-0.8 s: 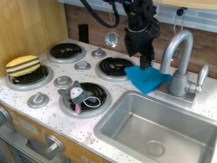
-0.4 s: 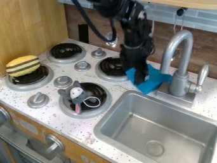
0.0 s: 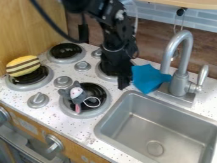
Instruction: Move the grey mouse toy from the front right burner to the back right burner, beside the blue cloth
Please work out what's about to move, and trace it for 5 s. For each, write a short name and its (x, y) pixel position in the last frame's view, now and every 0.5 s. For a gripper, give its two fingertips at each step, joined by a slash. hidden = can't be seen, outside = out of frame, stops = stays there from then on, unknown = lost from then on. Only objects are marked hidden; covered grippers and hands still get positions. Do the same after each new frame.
grey mouse toy: (75, 95) (75, 95) (75, 95) (75, 95) (75, 96) (73, 97) (75, 92) (85, 81) (95, 70) (104, 66) (109, 65)
black robot gripper: (121, 90)/(106, 74) (104, 92)/(90, 76) (91, 94)/(79, 78) (85, 95)/(74, 82) (80, 103)/(70, 91) (76, 104)/(69, 94) (78, 98)/(72, 90) (88, 87)/(82, 79) (98, 75)/(92, 67) (106, 70)/(100, 63) (112, 69)/(106, 63)

